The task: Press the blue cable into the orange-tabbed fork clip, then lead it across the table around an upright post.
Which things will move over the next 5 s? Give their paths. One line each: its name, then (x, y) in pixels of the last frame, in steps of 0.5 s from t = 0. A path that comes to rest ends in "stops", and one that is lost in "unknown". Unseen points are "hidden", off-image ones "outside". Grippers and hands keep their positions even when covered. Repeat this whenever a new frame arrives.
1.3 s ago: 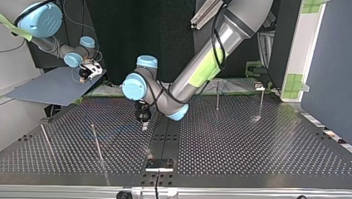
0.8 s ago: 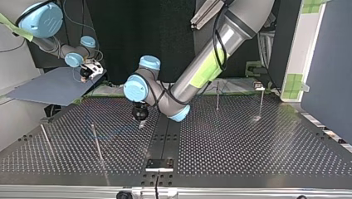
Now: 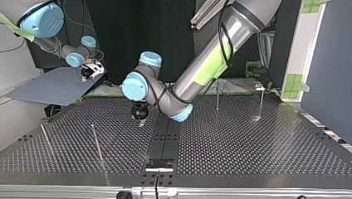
robot's left gripper: (138, 122) (126, 122) (100, 135) (101, 118) (111, 120) (114, 121) (114, 121) (115, 119) (119, 125) (129, 129) (140, 130)

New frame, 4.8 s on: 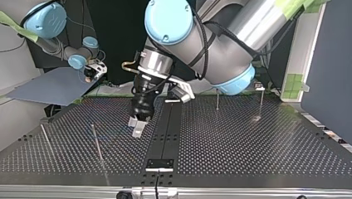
robot's left gripper: (135, 130) (149, 127) (161, 118) (172, 103) (179, 86) (187, 73) (193, 59) (194, 49) stops

